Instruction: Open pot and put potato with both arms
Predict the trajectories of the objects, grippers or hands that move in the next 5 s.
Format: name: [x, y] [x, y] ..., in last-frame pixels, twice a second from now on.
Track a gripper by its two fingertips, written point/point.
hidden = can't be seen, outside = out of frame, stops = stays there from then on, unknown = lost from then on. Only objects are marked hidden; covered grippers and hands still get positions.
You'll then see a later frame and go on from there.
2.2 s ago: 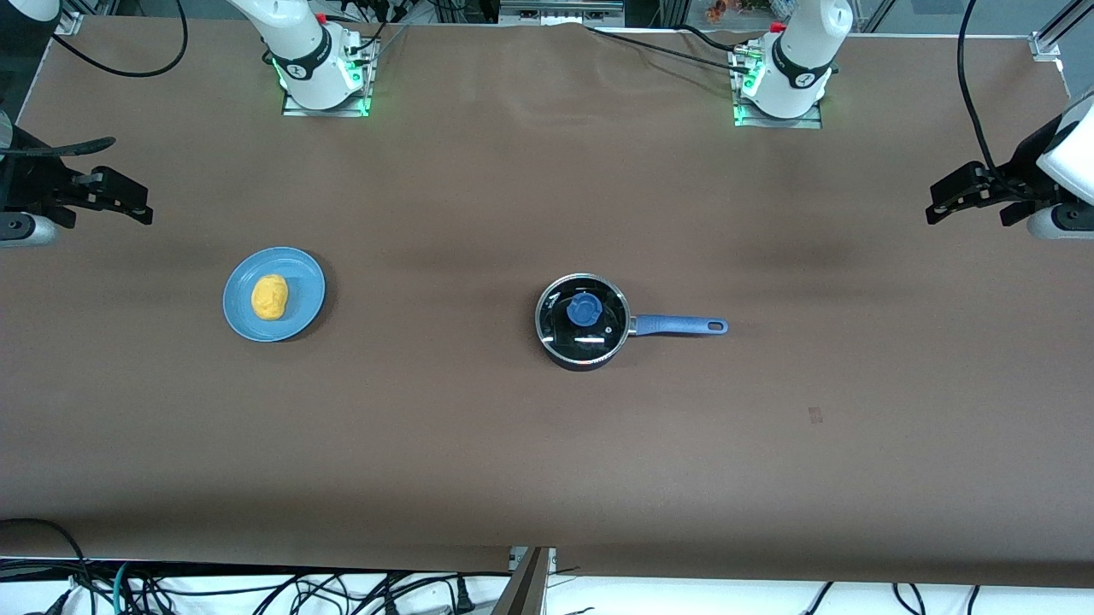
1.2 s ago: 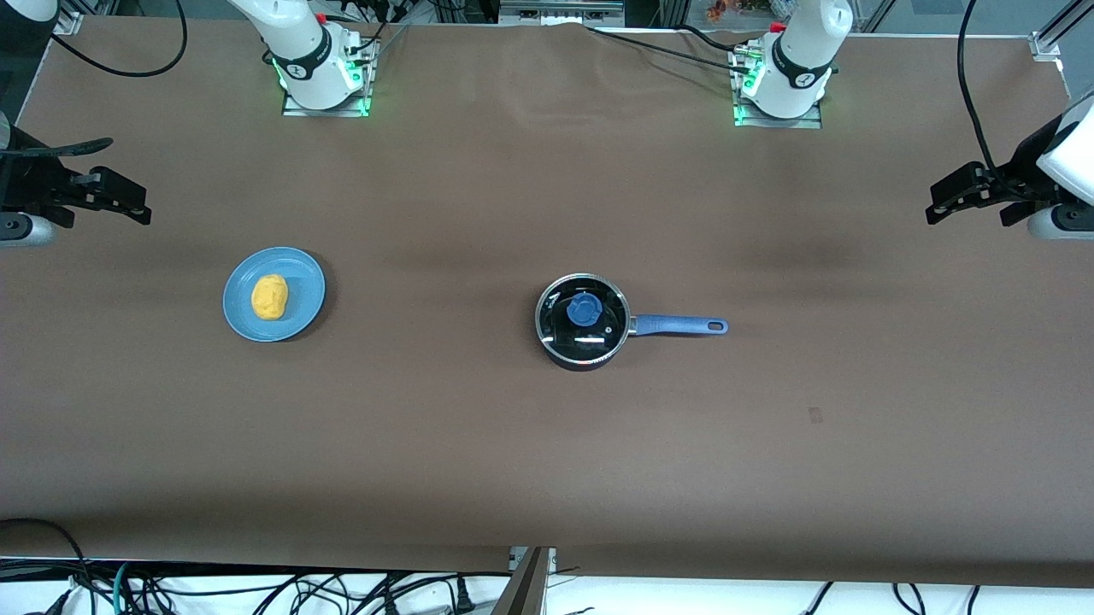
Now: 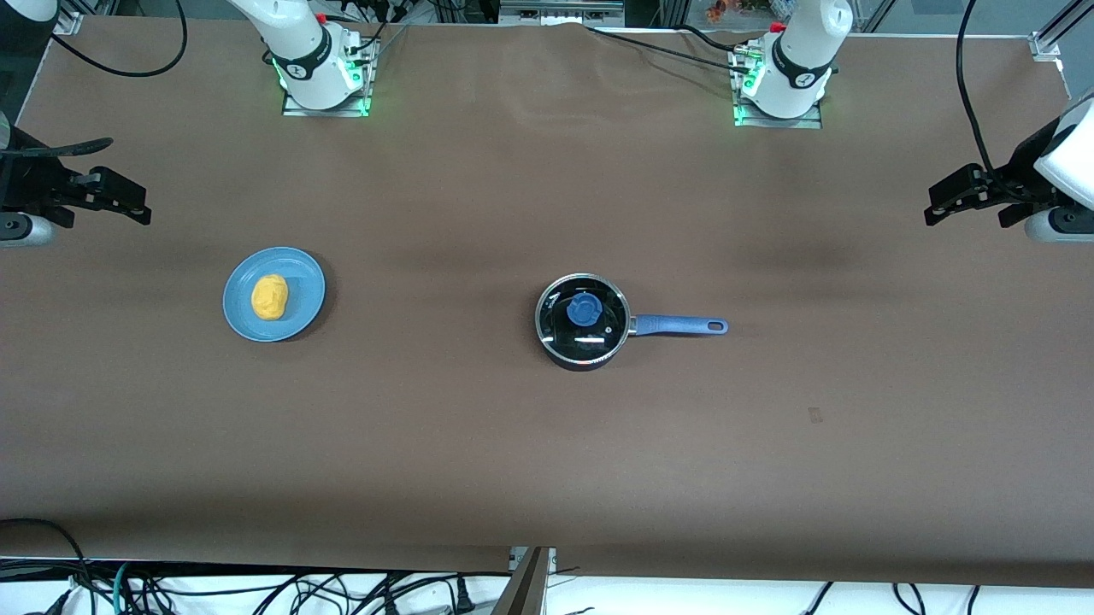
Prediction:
robot's left gripper: [929, 218]/[998, 219] [927, 219]/[996, 220] [922, 221]/[991, 222] [927, 221]/[995, 222] [927, 221]/[995, 222] [923, 219]/[991, 219] [825, 229]/[888, 228] [661, 252]/[719, 250] [570, 291]/[620, 291] [554, 309]/[603, 313] [561, 313]/[605, 320]
robot's right gripper: [75, 221]/[145, 218] [75, 221]/[145, 218] [75, 221]/[145, 218] [75, 221]/[145, 218] [78, 223]/[148, 221] [97, 237]/[163, 235] [108, 263]/[169, 264] [165, 298]/[217, 299] [203, 291]/[249, 296] [225, 288]/[269, 295] [239, 292]/[281, 299]

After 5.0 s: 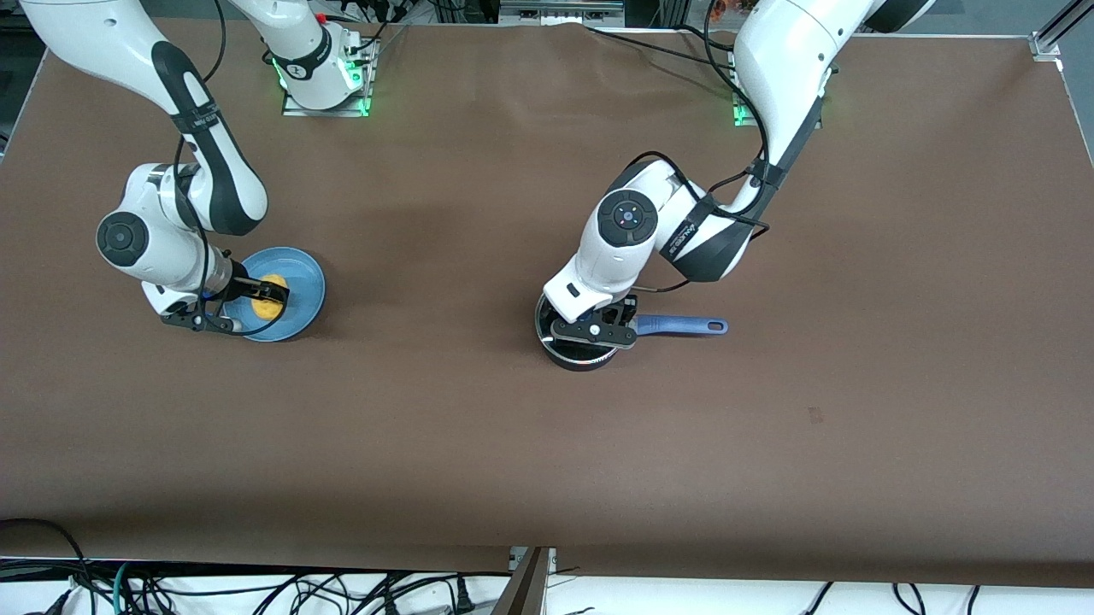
yellow potato: [268, 297] [269, 297] [272, 298] [284, 302] [405, 303] [528, 306] [569, 309] [582, 313] [605, 333] stops
glass lid with blue knob: [583, 318] [584, 318] [593, 316] [643, 301] [768, 290] [834, 302] [809, 325] [803, 338] stops
robot's left gripper: [561, 313]/[605, 320] [566, 315]/[598, 320] [569, 316]/[602, 321] [625, 294]/[661, 299] [778, 273]/[814, 286] [822, 291]/[853, 306] [798, 320]/[825, 332] [797, 340]/[837, 357] [822, 303]/[872, 325] [873, 190]/[937, 205] [897, 177]/[966, 182]
robot's right gripper: [239, 292]/[281, 299] [253, 295]/[281, 300] [256, 296]/[281, 300] [269, 303]/[297, 306] [393, 296]/[423, 304] [510, 297]/[538, 306] [556, 304]/[583, 310] [560, 303]/[591, 310] [512, 313]/[560, 323] [353, 317]/[413, 319] [184, 291]/[255, 287]

